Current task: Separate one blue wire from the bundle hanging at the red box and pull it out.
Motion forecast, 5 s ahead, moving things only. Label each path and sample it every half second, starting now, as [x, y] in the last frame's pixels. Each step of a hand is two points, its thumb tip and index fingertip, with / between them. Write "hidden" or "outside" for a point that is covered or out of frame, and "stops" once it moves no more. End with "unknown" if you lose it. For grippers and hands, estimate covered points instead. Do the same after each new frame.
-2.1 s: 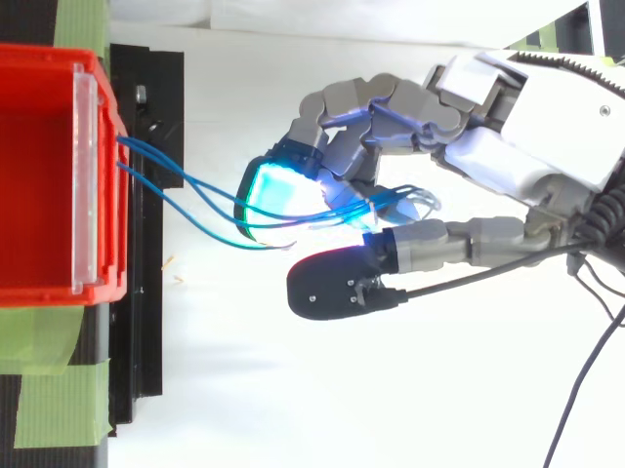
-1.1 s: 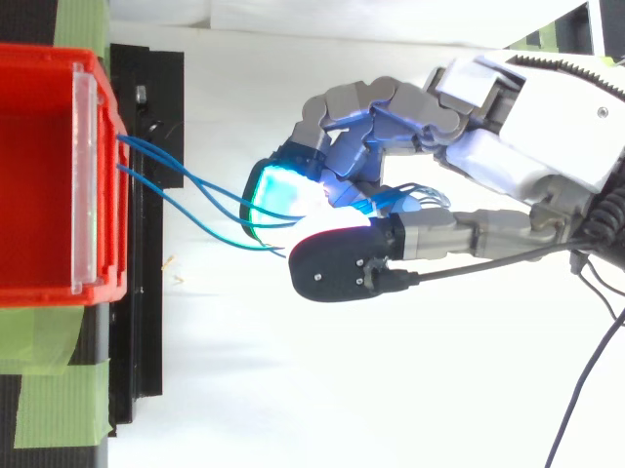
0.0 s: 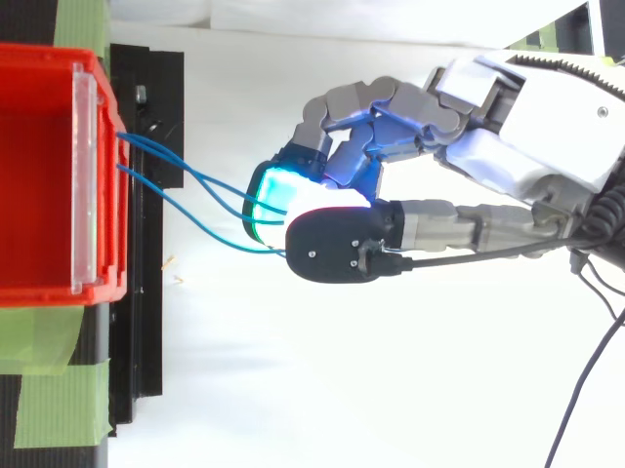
blue wire: [307, 214] [307, 223] [307, 227] [304, 227] [298, 226] stops
blue wire: [298, 220] [299, 230] [299, 234] [296, 234] [290, 232] [284, 230] [286, 231] stops
robot hand: [291, 241]/[271, 242] [293, 264]/[271, 243] [293, 273]/[271, 244] [293, 275]/[270, 244] [296, 281]/[270, 243] [298, 286]/[270, 243] [297, 281]/[271, 243] [296, 276]/[272, 244] [296, 275]/[272, 244] [296, 279]/[272, 246] [296, 284]/[271, 246]

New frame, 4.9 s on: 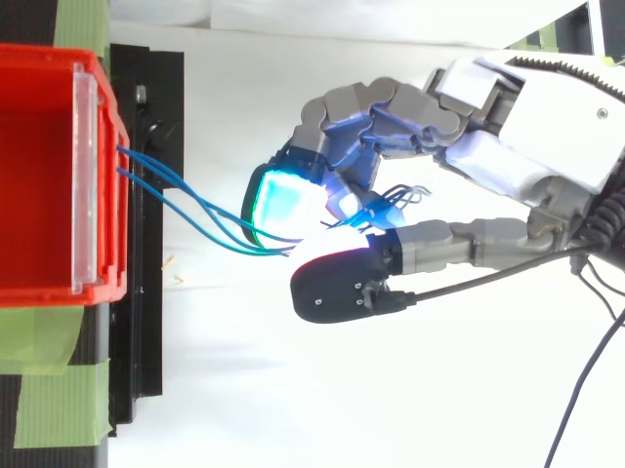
robot's hand: [335, 248] [336, 248] [333, 244] [332, 243] [335, 245] [335, 244] [334, 243] [336, 247] [332, 243] [322, 234] [323, 236]

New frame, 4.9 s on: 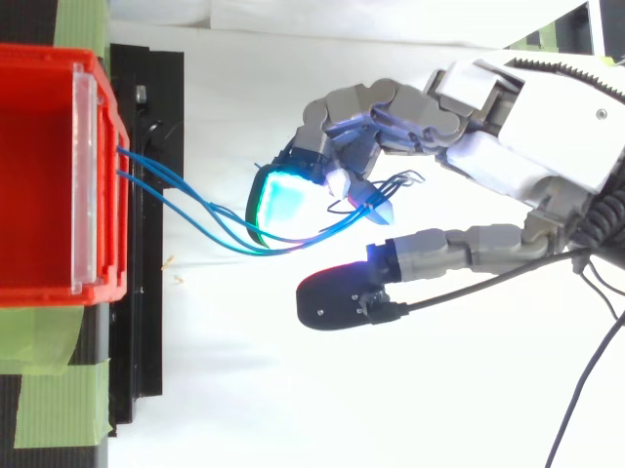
blue wire: [292, 226] [297, 226] [304, 228] [311, 230] [317, 232] [319, 236] [312, 237] [280, 250] [279, 246] [277, 243] [276, 240]
blue wire: [283, 233] [288, 233] [295, 235] [302, 237] [310, 239] [311, 243] [304, 245] [264, 261] [264, 258] [264, 255] [264, 253]
blue wire: [278, 240] [283, 240] [290, 241] [297, 242] [304, 244] [306, 247] [298, 249] [244, 270] [245, 264] [246, 259] [248, 254]
robot's hand: [322, 234] [334, 239] [345, 245] [362, 244] [368, 243] [375, 237] [368, 236] [364, 237] [373, 236] stops

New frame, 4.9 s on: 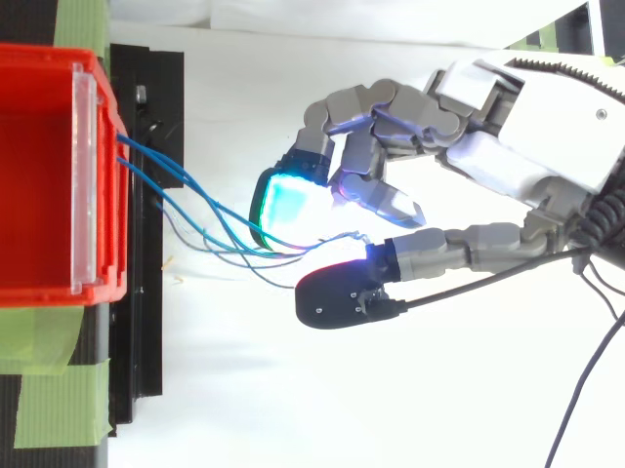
blue wire: [275, 240] [277, 240] [275, 237] [274, 234] [275, 235] [273, 236] [267, 236] [262, 235] [261, 228] stops
blue wire: [264, 253] [267, 253] [266, 251] [265, 251] [264, 252] [260, 253] [246, 252] [231, 252] [218, 252] stops
blue wire: [247, 254] [250, 254] [248, 253] [246, 252] [246, 253] [241, 254] [227, 255] [211, 256] [195, 258] stops
robot hand: [299, 292]/[278, 250] [298, 290]/[277, 249] [297, 284]/[276, 246] [296, 279]/[274, 245] [295, 278]/[273, 244] [294, 277]/[273, 243] [294, 278]/[272, 246] [295, 280]/[270, 249] [295, 280]/[265, 249] [296, 282]/[266, 251] [297, 278]/[269, 254]

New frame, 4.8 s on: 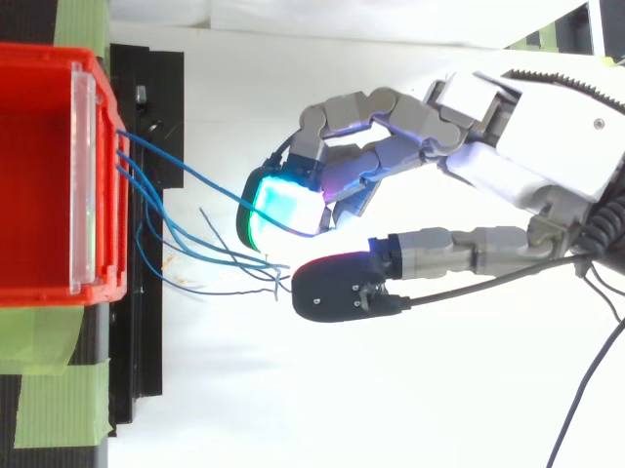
blue wire: [263, 225] [265, 223] [267, 221] [267, 223] [268, 221] [280, 215] [299, 213] [324, 216] [342, 225] [341, 232] [339, 233]
blue wire: [222, 251] [224, 252] [226, 253] [226, 251] [223, 252] [227, 253] [231, 257] [233, 266] [237, 274] stops
blue wire: [193, 254] [194, 254] [194, 254] [194, 254] [193, 254] [192, 254] [194, 257] [199, 266] [203, 277] stops
robot hand: [297, 284]/[268, 253] [297, 270]/[270, 256] [298, 256]/[273, 260] [296, 263]/[274, 261] [305, 262]/[289, 259] [338, 256]/[325, 256] [380, 258]/[366, 259] [431, 271]/[408, 271] [463, 289]/[435, 287] [463, 310]/[432, 305] [461, 316]/[428, 310]

